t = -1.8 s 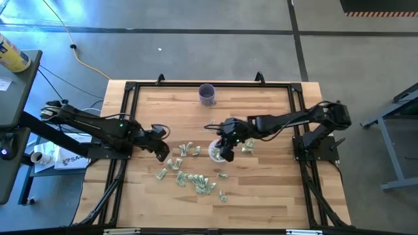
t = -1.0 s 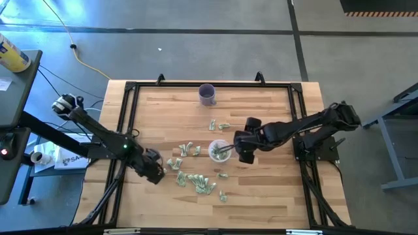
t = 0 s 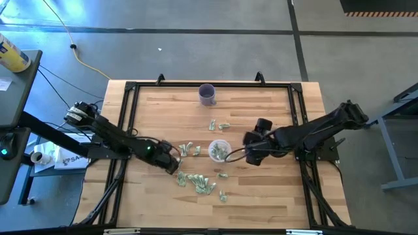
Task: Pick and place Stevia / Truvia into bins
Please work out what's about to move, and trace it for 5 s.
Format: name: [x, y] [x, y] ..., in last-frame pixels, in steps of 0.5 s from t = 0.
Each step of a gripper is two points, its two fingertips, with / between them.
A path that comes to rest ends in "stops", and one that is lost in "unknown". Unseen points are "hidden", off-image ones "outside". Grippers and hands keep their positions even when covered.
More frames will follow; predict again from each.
green sweetener packet: hidden hidden [251, 142] [251, 142] hidden hidden hidden hidden hidden [219, 149] [219, 149]
robot's left gripper: [166, 160]/[166, 160] [191, 145]/[191, 145] [222, 154]/[222, 155] [192, 147]/[195, 156] [173, 156]/[177, 162] [169, 155]/[173, 160] [159, 148]/[163, 154] [164, 156]/[167, 158] [165, 164]/[168, 168] [171, 162]/[170, 173] [169, 162]/[168, 168]
robot's right gripper: [247, 144]/[251, 131] [262, 129]/[270, 118] [265, 139]/[272, 127] [262, 156]/[265, 143] [256, 146]/[253, 135] [251, 147]/[248, 137] [251, 144]/[251, 143] [226, 144]/[226, 143] [223, 149]/[223, 139] [240, 155]/[240, 142] [242, 159]/[243, 146]

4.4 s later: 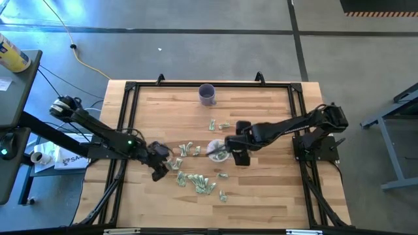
green sweetener packet: [171, 164] hidden hidden hidden [217, 151] stops
green sweetener packet: hidden hidden hidden [248, 150] hidden [247, 150] [238, 151] [229, 151] [219, 151] stops
robot's left gripper: [167, 161]/[170, 171] [170, 161]/[167, 169] [171, 154]/[171, 155] [217, 148]/[217, 151] [185, 141]/[187, 150] [163, 152]/[166, 157] [168, 153]/[170, 157] [170, 149]/[174, 153] [178, 148]/[186, 153] [175, 149]/[178, 152] [194, 132]/[194, 132]
robot's right gripper: [236, 151]/[237, 138] [242, 160]/[243, 146] [254, 145]/[257, 136] [254, 150]/[257, 141] [248, 158]/[249, 148] [250, 152]/[250, 149] [230, 148]/[230, 147] [225, 148]/[227, 138] [241, 144]/[247, 130] [244, 146]/[250, 132] [251, 136]/[257, 124]

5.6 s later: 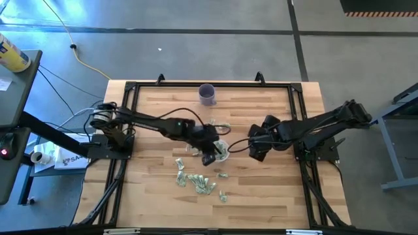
green sweetener packet: [224, 126] [224, 126] hidden hidden hidden hidden [219, 151] [219, 151] [220, 152] [220, 152] hidden
green sweetener packet: [212, 125] [212, 125] [212, 125] [212, 125] [212, 125] [212, 125] hidden hidden hidden [219, 152] hidden
robot's left gripper: [214, 148]/[216, 153] [174, 134]/[179, 143] [162, 137]/[167, 141] [161, 135]/[166, 140] [165, 135]/[169, 140] [184, 131]/[189, 135] [203, 122]/[209, 123] [210, 122]/[215, 125] [207, 125]/[210, 127] [204, 137]/[204, 138] [217, 153]/[218, 155]
robot's right gripper: [254, 142]/[259, 131] [237, 133]/[238, 122] [227, 130]/[227, 120] [227, 132]/[227, 127] [226, 121]/[226, 121] [220, 151]/[220, 148] [240, 137]/[248, 124] [243, 135]/[253, 122] [245, 131]/[254, 119] [246, 134]/[253, 121] [249, 141]/[254, 128]

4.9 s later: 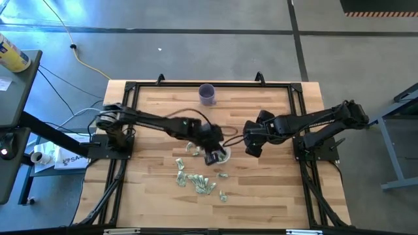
green sweetener packet: [189, 146] hidden hidden hidden hidden [219, 153] stops
robot's left gripper: [218, 148]/[218, 149] [188, 140]/[193, 151] [181, 144]/[187, 150] [189, 139]/[191, 141] [197, 134]/[197, 134] [215, 151]/[215, 153] [187, 147]/[195, 156] [193, 149]/[198, 157] [192, 148]/[197, 156] [198, 145]/[199, 146] [207, 145]/[207, 145]
robot's right gripper: [248, 139]/[253, 127] [251, 144]/[256, 131] [249, 141]/[254, 128] [249, 139]/[255, 127] [252, 139]/[257, 127] [253, 140]/[258, 127] [254, 141]/[258, 129] [254, 141]/[259, 128] [254, 139]/[259, 127] stops

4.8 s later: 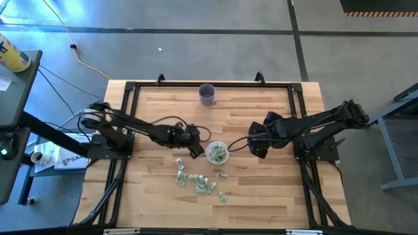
green sweetener packet: [180, 164] [180, 164] [180, 164] [180, 164] hidden hidden hidden hidden [219, 151] [222, 147] [221, 146]
robot's left gripper: [196, 139]/[196, 140] [211, 154]/[211, 154] [219, 153]/[219, 154] [215, 150]/[218, 156] [176, 158]/[181, 163] [177, 165]/[183, 166] [179, 160]/[183, 161] [194, 141]/[194, 141] [215, 149]/[215, 149] [216, 148]/[219, 152] [192, 145]/[194, 150]
robot's right gripper: [257, 139]/[262, 126] [256, 138]/[261, 125] [255, 139]/[260, 126] [254, 140]/[260, 128] [246, 150]/[250, 137] [245, 148]/[248, 135] [245, 146]/[249, 133] [249, 138]/[253, 124] [254, 134]/[260, 121] [255, 134]/[260, 121] [253, 161]/[255, 148]

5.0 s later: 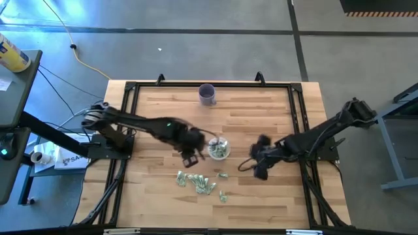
green sweetener packet: [223, 175] [223, 175] hidden hidden hidden hidden hidden [216, 151] stops
robot's left gripper: [189, 145]/[192, 151] [172, 149]/[175, 153] [163, 147]/[165, 151] [162, 145]/[164, 150] [164, 146]/[166, 151] [164, 145]/[167, 149] [166, 145]/[168, 149] [167, 160]/[170, 163] [175, 172]/[179, 174] [178, 168]/[183, 171] [173, 173]/[183, 178]
robot's right gripper: [250, 165]/[252, 152] [227, 182]/[227, 170] [220, 178]/[222, 171] [227, 171]/[228, 171] [216, 147]/[217, 146] [215, 153]/[216, 151] [217, 153]/[218, 147] [231, 148]/[232, 138] [243, 156]/[245, 145] [246, 161]/[248, 149] [246, 161]/[249, 149]

